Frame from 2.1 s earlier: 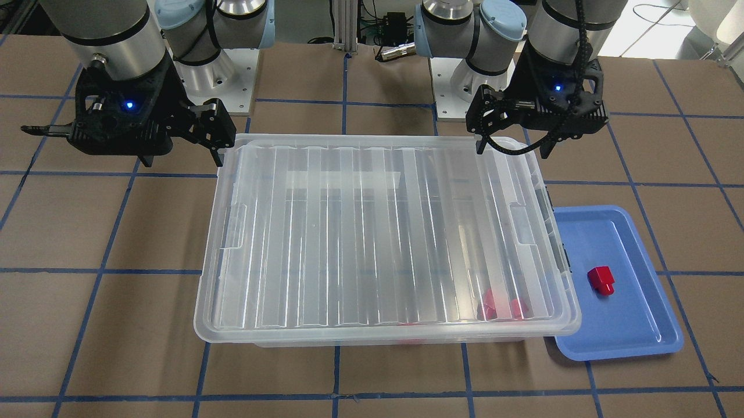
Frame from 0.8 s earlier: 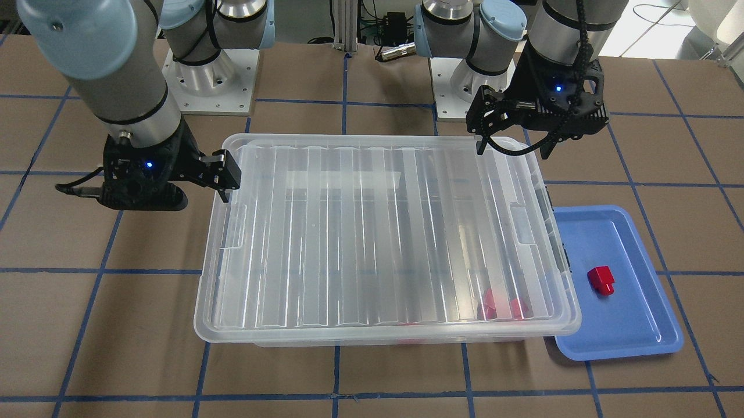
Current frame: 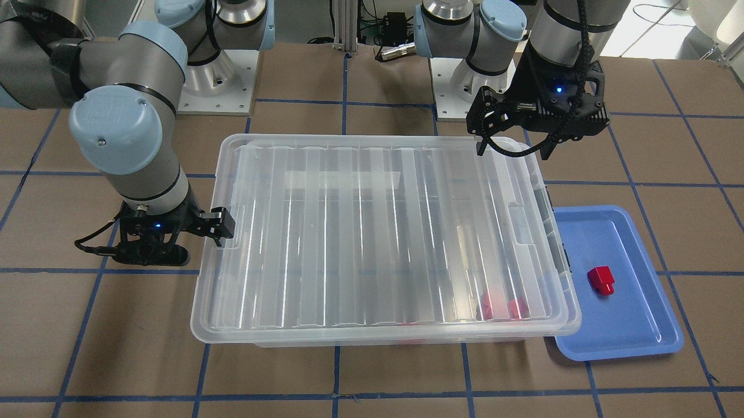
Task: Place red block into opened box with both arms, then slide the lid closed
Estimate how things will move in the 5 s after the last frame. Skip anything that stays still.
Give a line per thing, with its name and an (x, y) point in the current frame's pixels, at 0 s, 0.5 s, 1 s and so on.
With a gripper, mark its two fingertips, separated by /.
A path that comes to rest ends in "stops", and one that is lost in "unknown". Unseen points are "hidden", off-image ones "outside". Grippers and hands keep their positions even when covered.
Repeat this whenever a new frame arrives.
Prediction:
clear plastic box lid: (379, 237) (339, 237) (300, 237) (276, 237) stops
red block: (601, 280) (601, 280) (601, 280) (601, 280) (601, 280) (601, 280) (601, 280) (601, 280) (601, 279) (591, 264) (581, 250)
robot's left gripper: (539, 157)/(481, 152) (539, 157)/(481, 152) (540, 156)/(482, 152) (544, 159)/(486, 155) (611, 185)/(559, 187) (650, 232)/(606, 232) (637, 264)/(598, 264) (621, 268)/(585, 267) (605, 269)/(582, 269) (611, 272)/(598, 272) (624, 243)/(608, 241)
robot's right gripper: (218, 240)/(165, 238) (160, 246)/(106, 242) (131, 245)/(76, 240) (111, 243)/(55, 238) (106, 243)/(50, 238) (161, 236)/(100, 235) (214, 188)/(150, 187) (218, 180)/(154, 180) stops

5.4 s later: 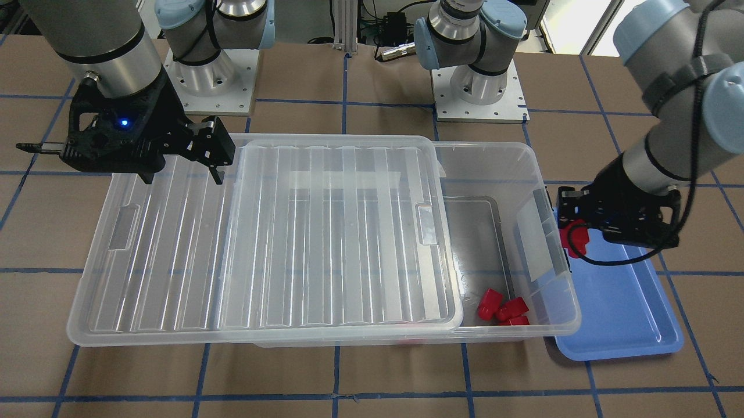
clear plastic box lid: (271, 237) (271, 237) (271, 237) (271, 237) (271, 237) (271, 237) (271, 237) (276, 237) (288, 237) (318, 237) (340, 237)
red block: (574, 239) (532, 239) (490, 239) (478, 240) (475, 242) stops
robot's left gripper: (578, 227)/(561, 224) (504, 218)/(488, 216) (488, 227)/(473, 225) (482, 234)/(468, 233) (488, 236)/(470, 235) (522, 232)/(477, 232) (548, 191)/(495, 189) (548, 164)/(491, 161) stops
robot's right gripper: (218, 178)/(154, 178) (218, 178)/(154, 178) (218, 178)/(154, 177) (218, 178)/(154, 178) (215, 182)/(151, 182) (133, 191)/(65, 187) (57, 199)/outside (76, 210)/(18, 210) (107, 221)/(52, 223) (153, 225)/(98, 229) (198, 226)/(143, 230)

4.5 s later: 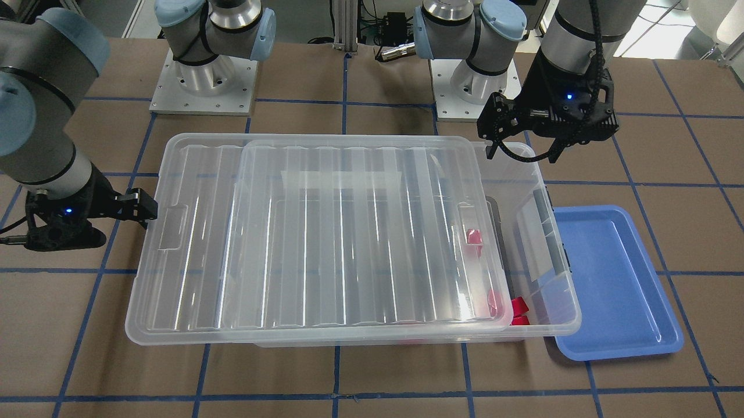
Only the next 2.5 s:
clear plastic box lid: (320, 237) (341, 237) (363, 237) (379, 237) stops
robot's right gripper: (156, 225)/(101, 230) (199, 226)/(145, 230) (189, 226)/(129, 230) (223, 175)/(157, 179) (231, 165)/(166, 168) (231, 164)/(166, 168)

